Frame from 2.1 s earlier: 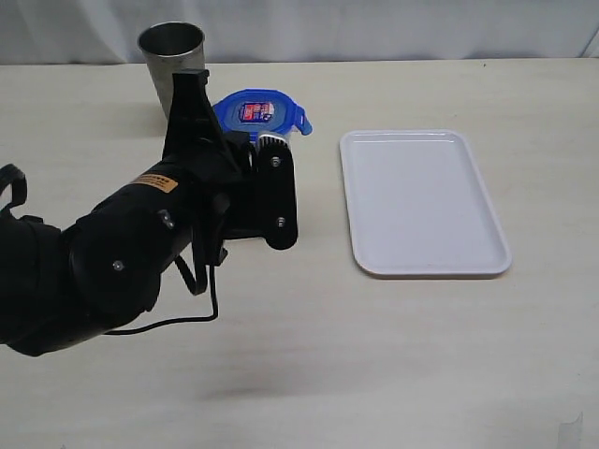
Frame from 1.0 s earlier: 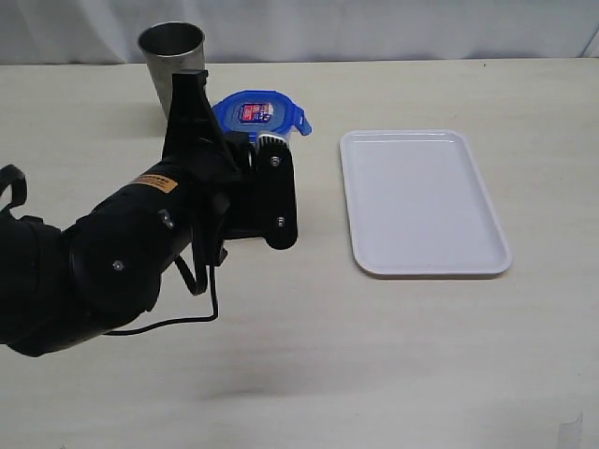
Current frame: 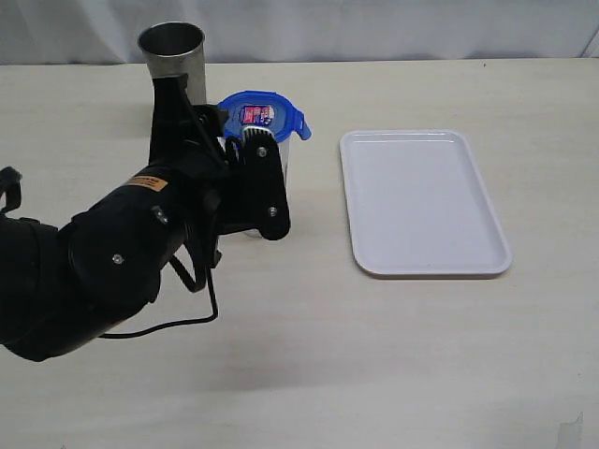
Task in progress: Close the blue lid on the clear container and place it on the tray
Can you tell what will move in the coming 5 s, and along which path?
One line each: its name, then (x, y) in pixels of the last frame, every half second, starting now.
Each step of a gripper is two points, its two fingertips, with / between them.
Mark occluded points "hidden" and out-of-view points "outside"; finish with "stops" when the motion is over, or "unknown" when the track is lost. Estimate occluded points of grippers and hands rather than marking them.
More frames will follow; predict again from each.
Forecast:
robot's left gripper: (219, 115)/(230, 178) (169, 113)/(192, 174) (91, 60)/(91, 61) (182, 64)/(182, 64) (206, 90)/(206, 90) (212, 100)/(212, 100) (212, 100)/(212, 100) (212, 93)/(212, 93) (208, 108)/(208, 108) (213, 99)/(213, 99) (213, 97)/(213, 97)
robot's right gripper: outside outside outside outside outside outside outside outside (419, 106)/(422, 104) (351, 161)/(352, 158) (284, 165)/(285, 163)

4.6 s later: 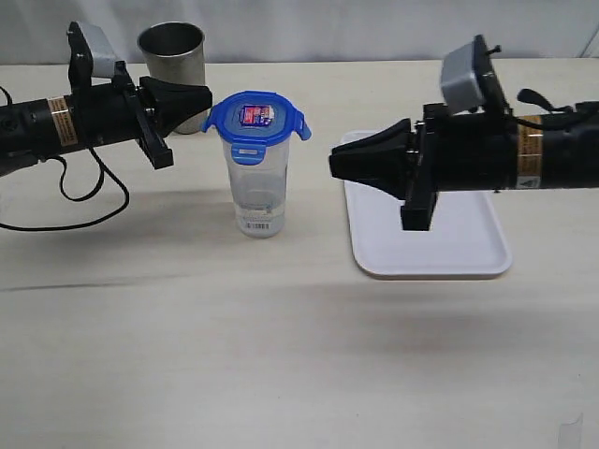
robot's left gripper: (213, 98)/(213, 98) (213, 97)/(213, 97) (216, 103)/(216, 103) (218, 110)/(218, 110) (218, 110)/(218, 110) (208, 107)/(208, 107) (204, 131)/(204, 131) (204, 138)/(204, 138) (208, 137)/(208, 137) (214, 132)/(214, 132) (215, 131)/(215, 131)
robot's right gripper: (327, 168)/(328, 165) (285, 170)/(286, 167) (287, 171)/(289, 168) (293, 160)/(295, 157) (301, 153)/(303, 151) (327, 180)/(329, 177) (433, 102)/(437, 100) (466, 9)/(470, 7) (297, 34)/(301, 33) (239, 101)/(242, 99) (236, 112)/(240, 110)

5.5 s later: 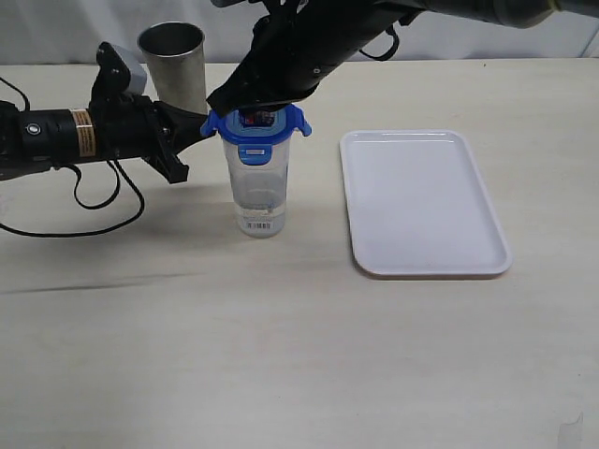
robot's left gripper: (216, 126)/(216, 126) (203, 103)/(203, 103) (190, 102)/(190, 102) (210, 103)/(210, 103) (211, 108)/(211, 108) (213, 114)/(213, 114) (217, 108)/(217, 108) (214, 104)/(214, 104) (215, 114)/(215, 114) (217, 120)/(217, 120) (217, 121)/(217, 121)
robot's right gripper: (238, 114)/(241, 112) (238, 117)/(241, 114) (241, 98)/(244, 96) (255, 131)/(258, 129) (254, 129)/(257, 126) (254, 126)/(256, 124) (254, 126)/(256, 124) (254, 127)/(256, 124) (254, 127)/(256, 124) (253, 124)/(256, 122) (252, 121)/(254, 118)

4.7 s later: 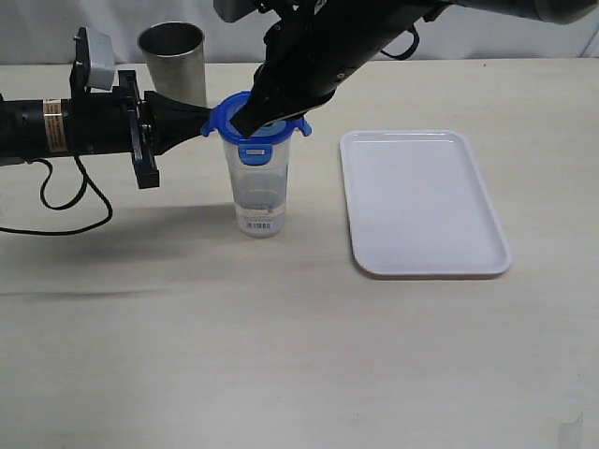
robot's left gripper: (217, 120)/(217, 120) (205, 118)/(205, 118) (188, 163)/(188, 163) (216, 167)/(225, 193) (237, 152)/(262, 205) (260, 148)/(285, 202) (270, 142)/(298, 197) (273, 145)/(297, 188) (267, 143)/(294, 179) stops
robot's right gripper: (252, 122)/(255, 119) (252, 121)/(254, 118) (252, 121)/(254, 118) (252, 121)/(254, 118) (252, 121)/(254, 118) (252, 121)/(254, 118) (252, 121)/(254, 118) (252, 121)/(254, 118) (230, 94)/(248, 66) (262, 162)/(270, 118) (263, 160)/(268, 116)

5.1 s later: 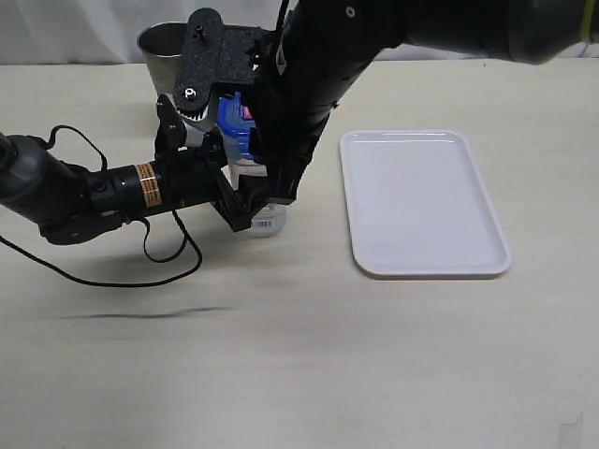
robot's right gripper: (264, 165)/(268, 122) (256, 167)/(260, 127) (257, 163)/(256, 132) (257, 166)/(256, 136) (255, 159)/(253, 131) (249, 166)/(249, 131) (239, 173)/(248, 131) (214, 180)/(232, 134) (287, 92)/(325, 78) (266, 124)/(304, 116) (260, 136)/(296, 130)

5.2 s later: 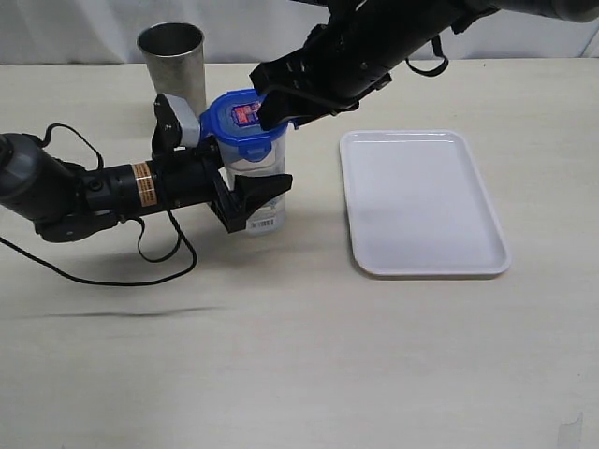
clear plastic container: (254, 168) (251, 168) (250, 174) (250, 183) (251, 192) (250, 198) (248, 201) (246, 203) (245, 203) (245, 192) (245, 181)
blue snap-lock lid: (246, 121) (240, 121) (239, 129) (247, 146) (251, 177) (250, 189) (248, 196) (246, 200) (244, 196) (244, 167) (243, 139)
robot's left gripper: (270, 147)/(294, 183) (266, 146)/(290, 181) (264, 152)/(283, 192) (266, 158)/(281, 202) (275, 166)/(277, 225) (278, 172)/(275, 233) (277, 177)/(272, 237) (276, 176)/(272, 237) (276, 178)/(272, 239) (266, 158)/(277, 210) (264, 148)/(280, 191)
robot's right gripper: (252, 139)/(287, 134) (237, 145)/(271, 144) (248, 144)/(279, 139) (243, 127)/(282, 115) (232, 153)/(248, 103) (249, 186)/(258, 139) (243, 191)/(250, 160) (238, 203)/(245, 175) (235, 212)/(243, 185) (241, 144)/(255, 119) (223, 127)/(247, 109)

